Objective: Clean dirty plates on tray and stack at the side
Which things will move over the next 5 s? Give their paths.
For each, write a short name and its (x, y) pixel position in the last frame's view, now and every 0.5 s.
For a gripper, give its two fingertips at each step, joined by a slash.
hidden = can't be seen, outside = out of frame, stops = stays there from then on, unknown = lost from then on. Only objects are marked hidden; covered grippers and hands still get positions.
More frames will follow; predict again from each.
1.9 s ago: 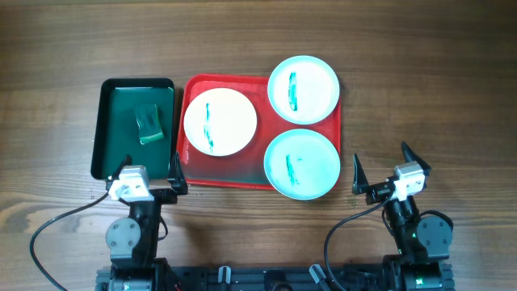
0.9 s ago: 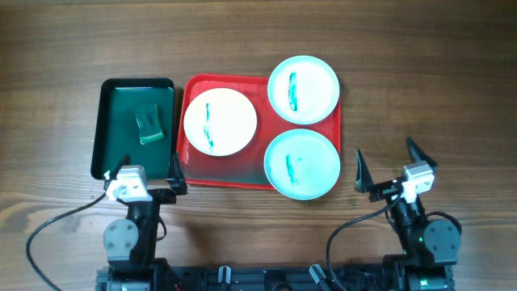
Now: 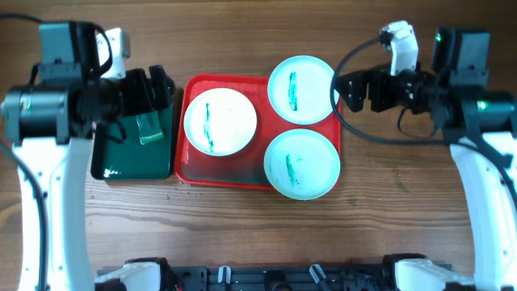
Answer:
green sponge: (149, 124) (149, 124) (149, 124) (149, 124) (149, 124) (149, 124) (150, 124) (160, 116) (170, 108) (192, 120) (215, 130)
robot's left gripper: (125, 97)/(171, 87) (127, 109)/(169, 91) (112, 114)/(153, 94) (112, 113)/(153, 93) (125, 111)/(154, 96) (144, 124)/(161, 117) (149, 120)/(149, 120) (151, 128)/(152, 128) (172, 99)/(173, 99) (198, 115)/(198, 115) (228, 131)/(228, 131)
robot's right gripper: (334, 82)/(369, 71) (280, 84)/(314, 80) (255, 108)/(274, 106) (248, 121)/(261, 120) (250, 121)/(250, 121) (249, 120)/(249, 120) (249, 120)/(249, 120) (249, 120)/(249, 120) (253, 126)/(254, 126) stops

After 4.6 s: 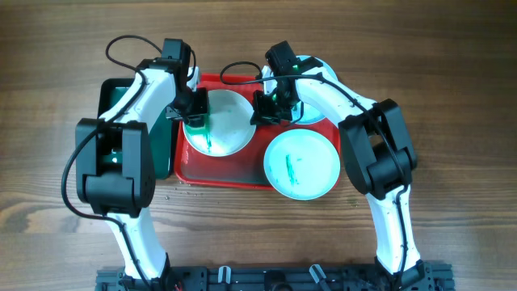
white plate: (220, 123) (218, 124) (221, 115) (221, 121) (220, 121) (219, 125) (220, 123) (224, 122) (235, 110) (243, 93) (252, 82)
green sponge: (196, 122) (220, 132) (201, 117) (222, 121) (224, 117) (228, 128) (221, 120) (191, 114) (179, 100) (172, 95) (174, 95)
robot's left gripper: (200, 115)/(200, 115) (222, 131)/(222, 131) (204, 110)/(204, 110) (233, 128)/(233, 128) (215, 101)/(215, 101) (222, 134)/(222, 134) (225, 102)/(225, 102) (181, 102)/(181, 102) (178, 90)/(178, 90) (171, 85)/(171, 85) (171, 85)/(172, 85)
robot's right gripper: (253, 123)/(253, 123) (251, 123)/(252, 123) (253, 121)/(254, 121) (254, 122)/(254, 122) (253, 122)/(253, 122) (251, 124)/(252, 124) (254, 122)/(254, 122) (256, 128)/(256, 128) (279, 96)/(280, 96) (280, 96)/(280, 95) (282, 86)/(283, 86)

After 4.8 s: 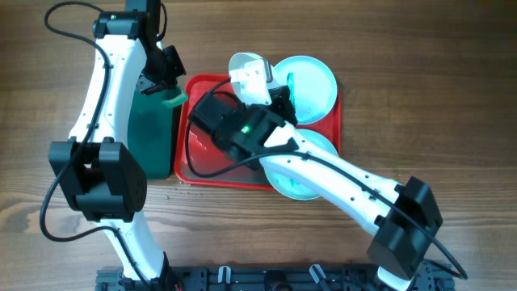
white plate: (251, 84) (254, 79) (233, 111) (217, 136) (218, 135) (220, 133) (226, 123) (228, 121) stops
green sponge: (174, 95) (174, 95) (174, 95) (174, 95) (174, 95) (174, 95) (188, 98) (208, 117) (216, 130) (209, 112) (221, 112)
robot's left gripper: (171, 85)/(172, 85) (171, 85)/(172, 85) (172, 85)/(172, 85) (172, 85)/(172, 85) (172, 85)/(172, 85) (172, 85)/(172, 85) (181, 84)/(181, 84) (213, 112)/(213, 112) (219, 133)/(219, 133) (207, 101)/(207, 101) (232, 130)/(232, 130)
robot's right gripper: (286, 88)/(286, 88) (282, 85)/(282, 85) (267, 97)/(267, 97) (253, 135)/(255, 135) (245, 113)/(260, 109) (245, 114)/(251, 112) (262, 124)/(262, 124) stops

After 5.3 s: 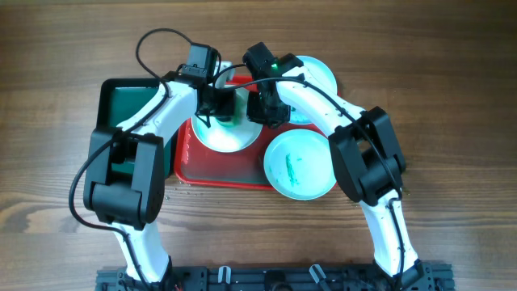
white plate: (227, 119) (226, 121) (219, 127) (241, 104) (243, 87) (250, 69) (256, 68) (260, 103) (343, 81) (387, 106) (385, 123)
green sponge: (227, 112) (207, 131) (214, 111) (183, 90) stops
robot's left gripper: (230, 107)/(230, 107) (205, 125)/(205, 125) (220, 105)/(220, 105) (177, 76)/(178, 76) stops
robot's right gripper: (262, 122)/(262, 122) (260, 121)/(261, 122) (253, 124)/(253, 124) (277, 98)/(278, 98) (287, 88)/(288, 88) (276, 75)/(277, 75) (277, 73)/(277, 73) (281, 83)/(282, 83) (364, 72)/(364, 72) (423, 135)/(423, 135) (409, 139)/(417, 145)

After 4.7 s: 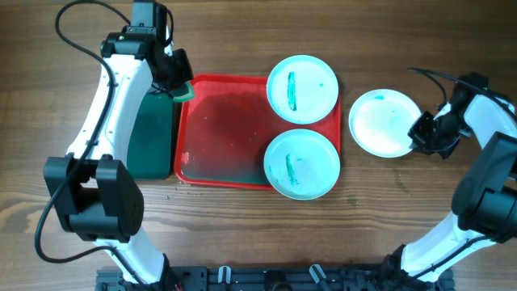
light teal plate: (302, 164) (300, 163) (298, 161) (296, 160) (267, 152) (241, 145) (233, 141) (231, 137) (231, 136) (232, 136) (227, 134)
green sponge: (183, 91) (183, 91) (183, 91) (183, 91) (183, 91) (183, 91) (183, 92) (186, 100) (197, 118) (216, 138) (213, 134)
robot's left gripper: (180, 80)/(180, 80) (180, 80)/(180, 80) (180, 80)/(180, 80) (180, 80)/(180, 80) (180, 80)/(180, 80) (180, 79)/(180, 79) (180, 81)/(180, 81) (180, 83)/(180, 83) (210, 106)/(210, 106) (215, 129)/(215, 129) (223, 134)/(223, 134)
robot's right gripper: (411, 147)/(412, 147) (380, 124)/(392, 130) (333, 153)/(344, 154) (334, 162)/(334, 162) (283, 138)/(283, 138) (272, 142)/(282, 144) (264, 139)/(265, 139) stops

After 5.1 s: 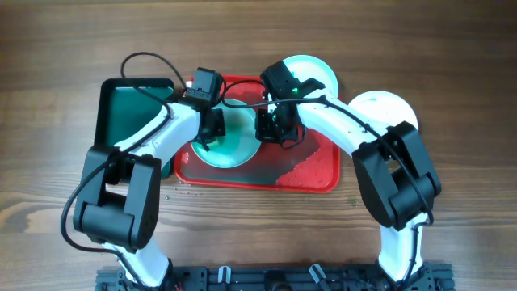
light teal plate: (226, 133) (229, 137) (228, 137) (226, 138) (225, 139) (224, 138) (223, 138) (218, 144) (215, 148) (212, 144) (229, 145)
green sponge: (212, 133) (237, 149) (227, 128) (221, 132) (215, 136) (225, 138) (233, 141) (233, 141) (233, 140) (221, 135) (216, 147)
robot's left gripper: (206, 131)/(206, 131) (244, 151)/(244, 151) (223, 120)/(223, 120) (251, 155)/(251, 155) (208, 127)/(208, 127) (237, 163)/(237, 163) (227, 136)/(227, 136) (236, 161)/(236, 161) (233, 137)/(233, 137) (225, 134)/(225, 134) (212, 145)/(212, 145)
robot's right gripper: (262, 139)/(262, 139) (264, 139)/(264, 139) (264, 139)/(264, 139) (264, 140)/(264, 140) (262, 139)/(262, 139) (264, 139)/(264, 139) (261, 139)/(261, 139) (261, 139)/(261, 139) (246, 133)/(258, 134) (246, 141)/(246, 142) (261, 136)/(262, 137)

